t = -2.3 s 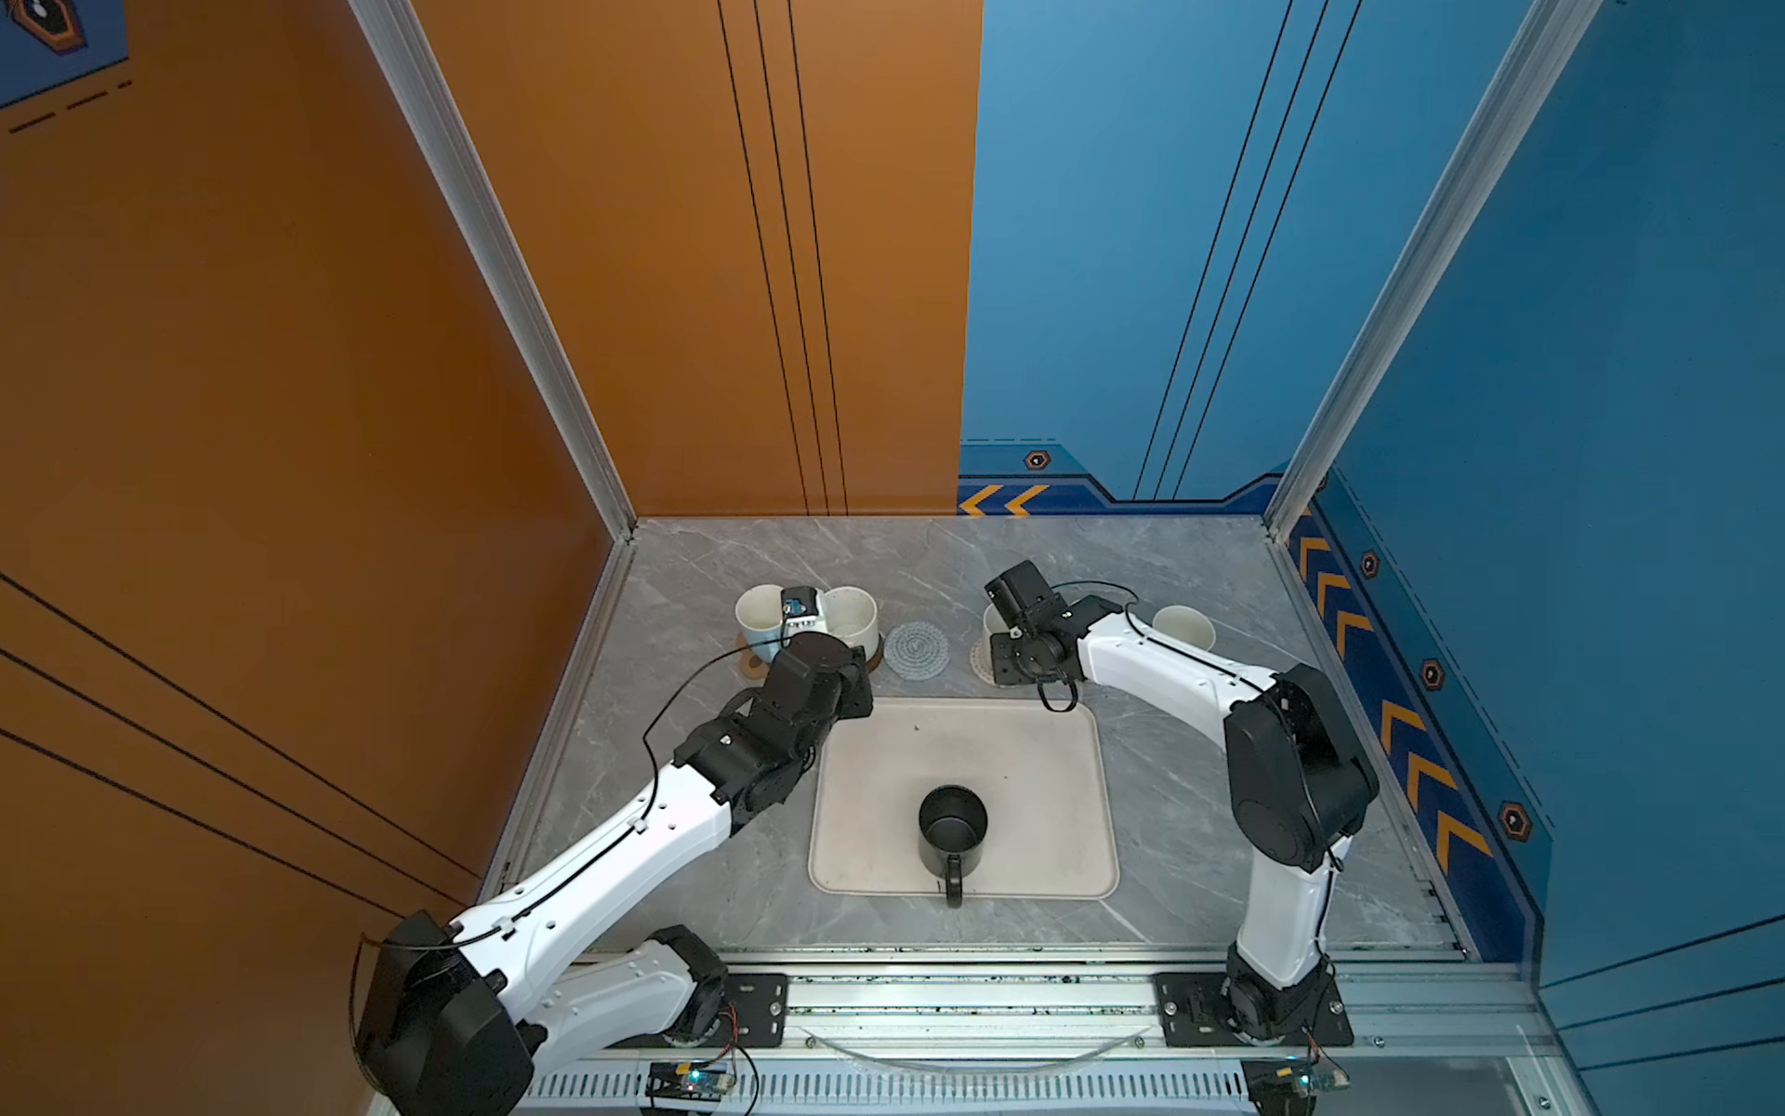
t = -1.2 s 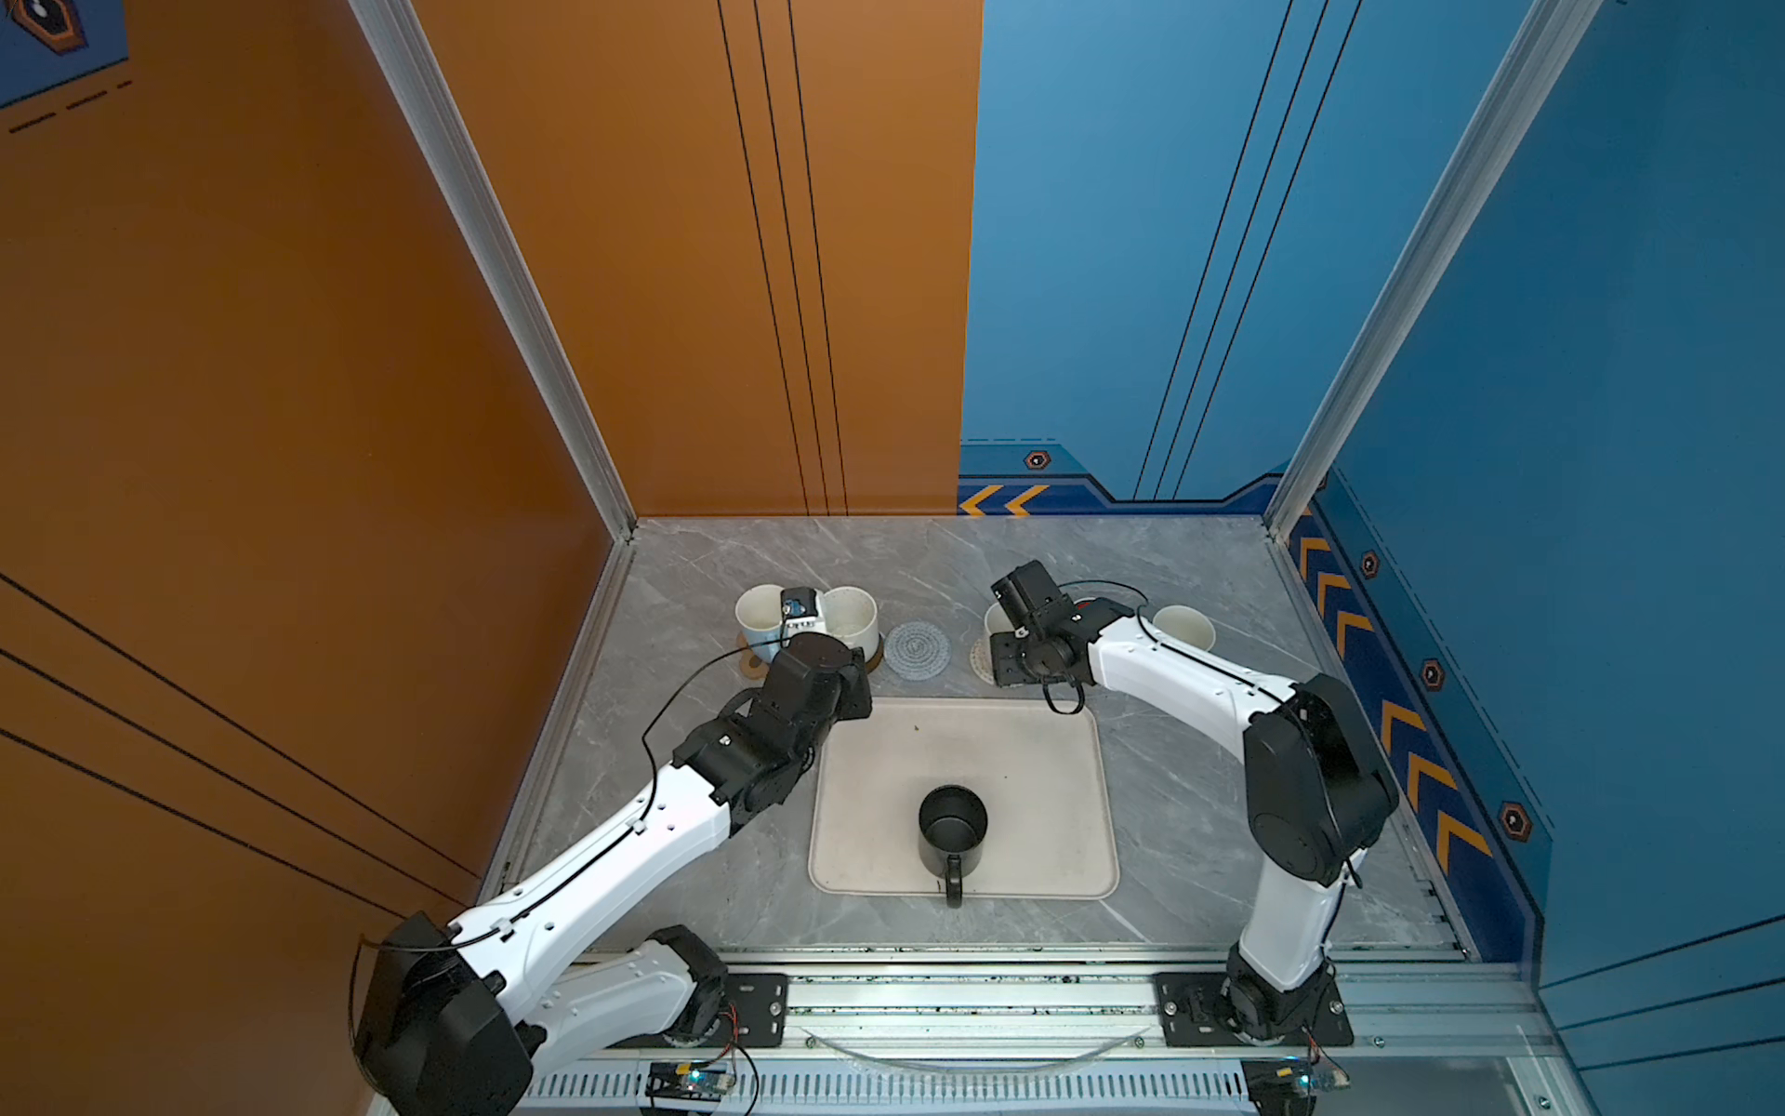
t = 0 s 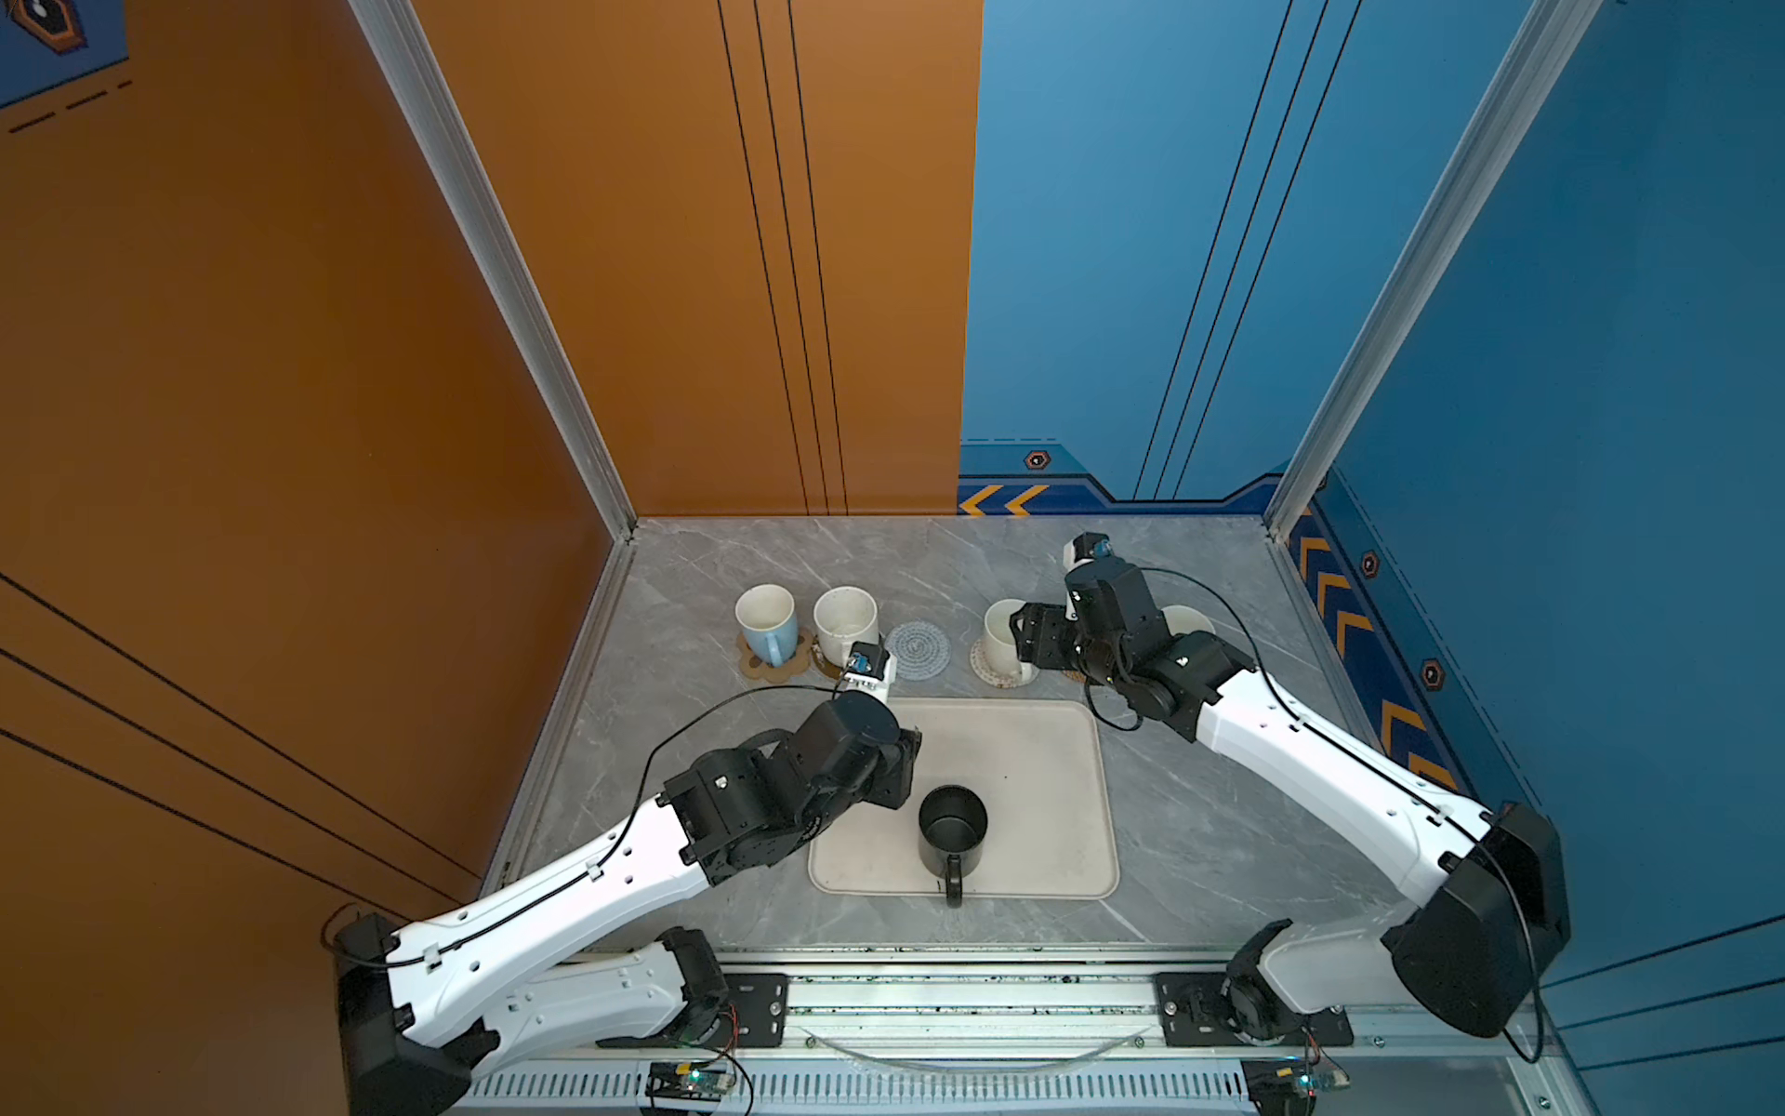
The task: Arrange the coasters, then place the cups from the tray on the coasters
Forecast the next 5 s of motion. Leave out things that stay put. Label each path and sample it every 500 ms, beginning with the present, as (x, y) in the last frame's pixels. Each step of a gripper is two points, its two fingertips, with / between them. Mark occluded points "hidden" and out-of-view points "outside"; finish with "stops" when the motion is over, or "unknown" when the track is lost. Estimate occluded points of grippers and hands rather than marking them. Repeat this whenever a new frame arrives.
black mug: (951, 831) hidden hidden (951, 831) (951, 831) (951, 831) (951, 831) (951, 831) (951, 831) (942, 813) (934, 795)
robot's left gripper: (879, 730)/(920, 741) (930, 832)/(972, 854) (938, 871)/(981, 889) (924, 881)/(967, 896) (923, 874)/(965, 886) (917, 870)/(955, 880) (919, 872)/(953, 882) (926, 871)/(955, 879) (936, 872)/(947, 875) (933, 867)/(945, 870) (919, 832)/(932, 834)
robot's right gripper: (1016, 621)/(1068, 624) (1036, 626)/(1090, 631) (1051, 629)/(1106, 635) stops

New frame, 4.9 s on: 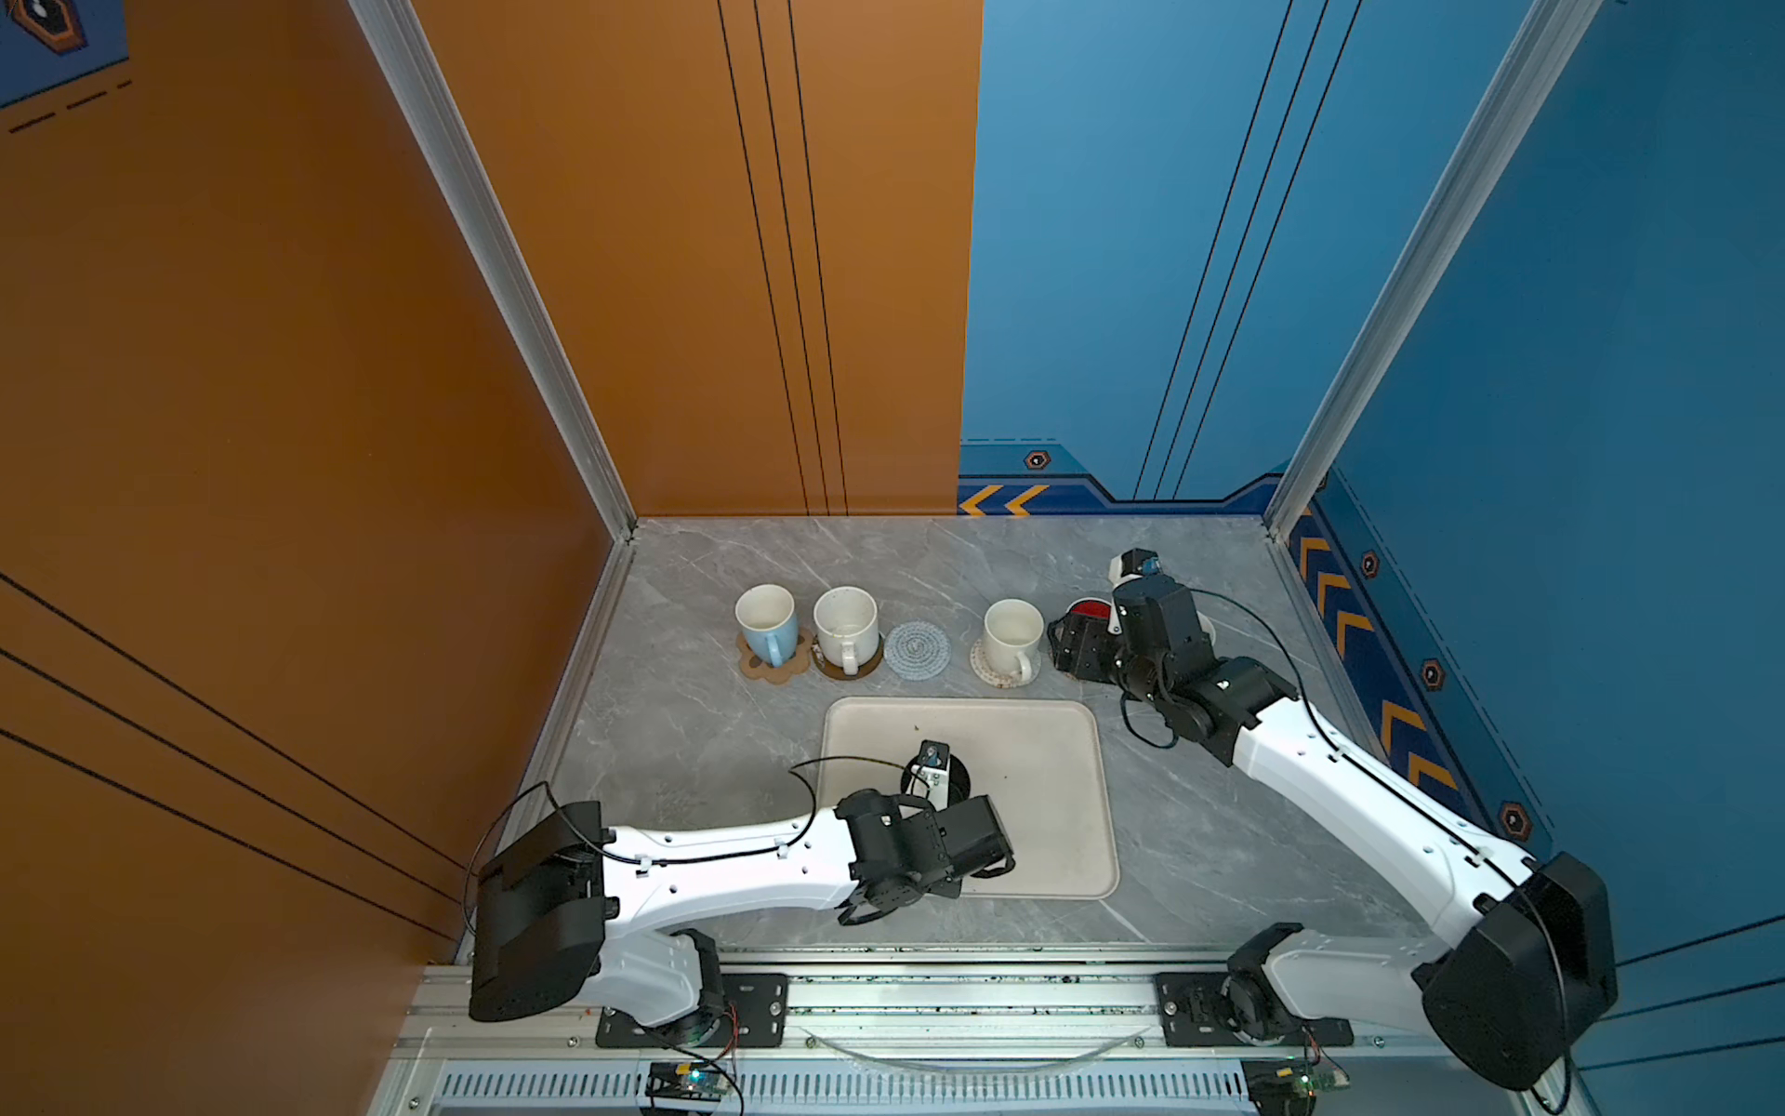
robot's left gripper: (921, 841)/(934, 844) (904, 772)/(916, 773) (927, 715)/(939, 716) (928, 679)/(940, 679) (922, 665)/(933, 665) stops

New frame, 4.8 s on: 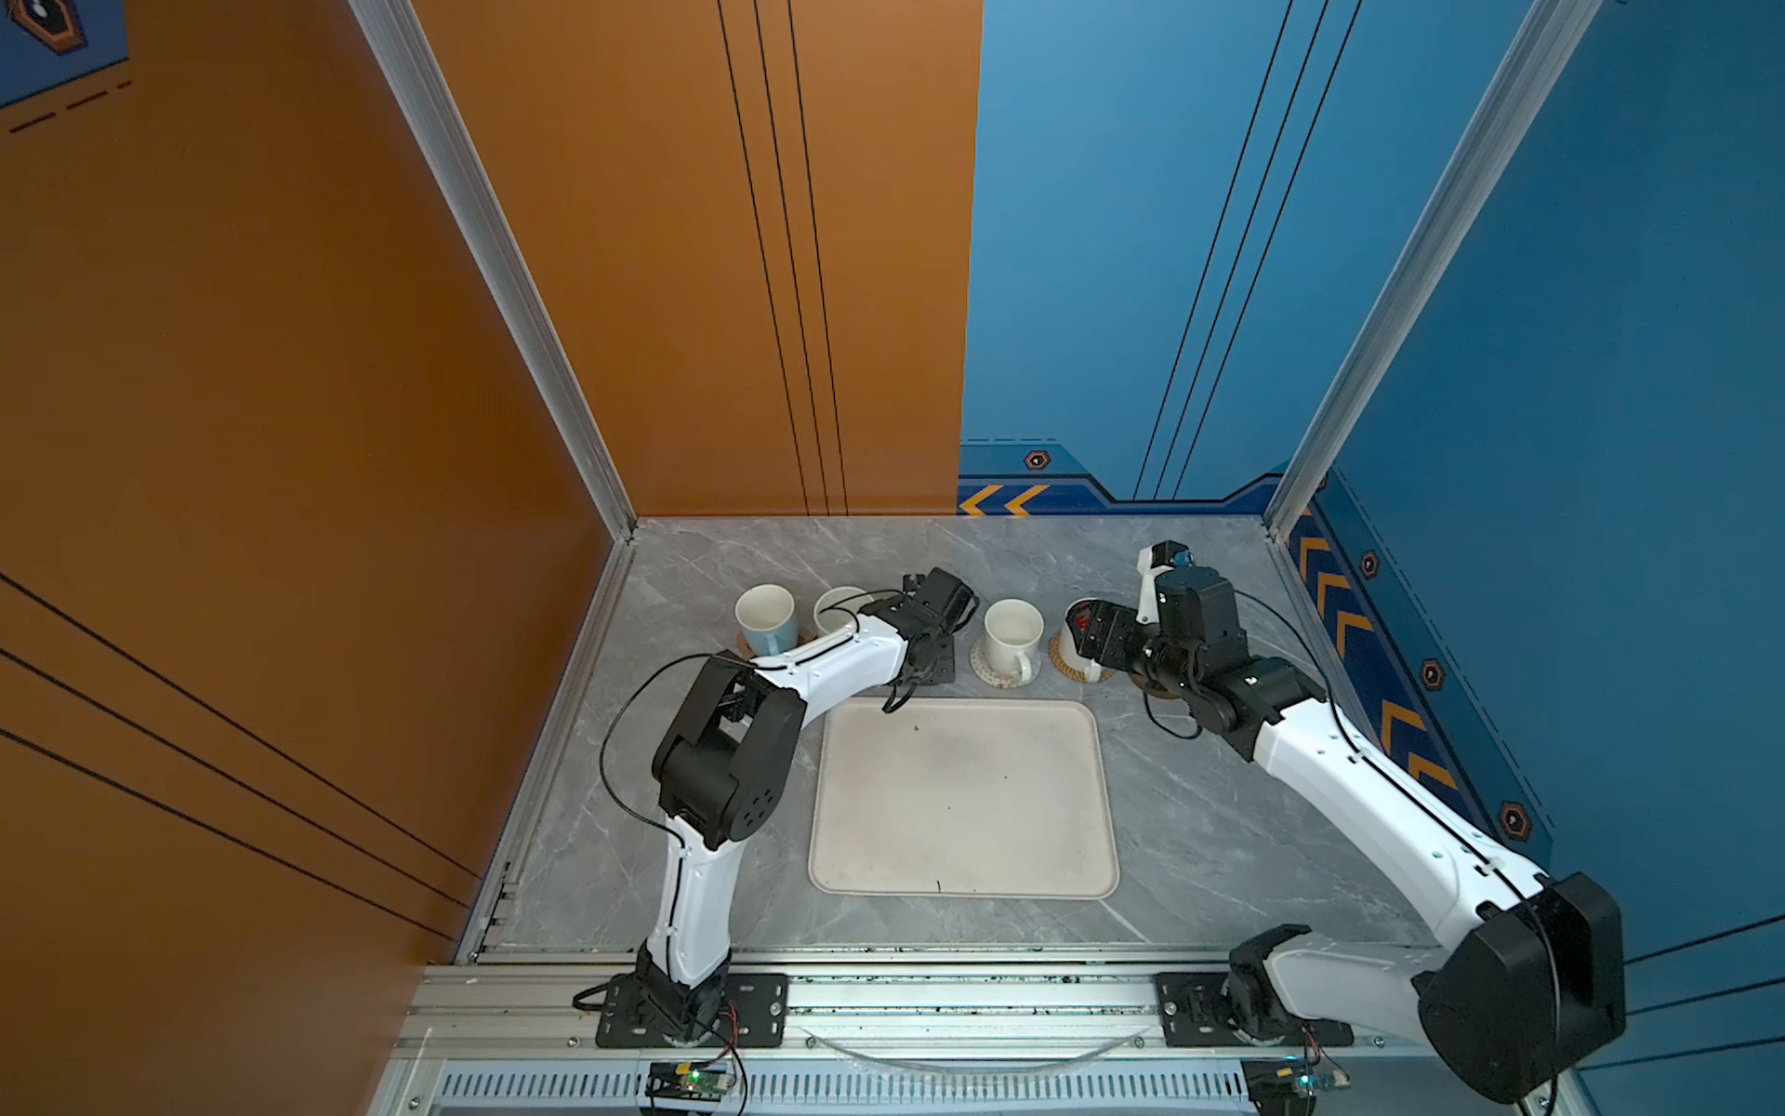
robot's left gripper: (914, 665)/(925, 665) (905, 665)/(935, 664) (905, 655)/(939, 654) (897, 637)/(935, 636) (864, 631)/(907, 632) (725, 665)/(808, 667) (651, 718)/(732, 696) (640, 727)/(714, 703) (662, 704)/(733, 688) (678, 679)/(747, 668) (683, 674)/(752, 665)
robot's right gripper: (1073, 616)/(1122, 629) (1072, 617)/(1121, 630) (1071, 617)/(1121, 630) (1069, 619)/(1117, 631) (1062, 620)/(1111, 631) (1124, 636)/(1197, 645) (1179, 696)/(1263, 706) (1204, 718)/(1285, 738) (1202, 721)/(1278, 741) (1182, 683)/(1256, 698) (1175, 664)/(1247, 677)

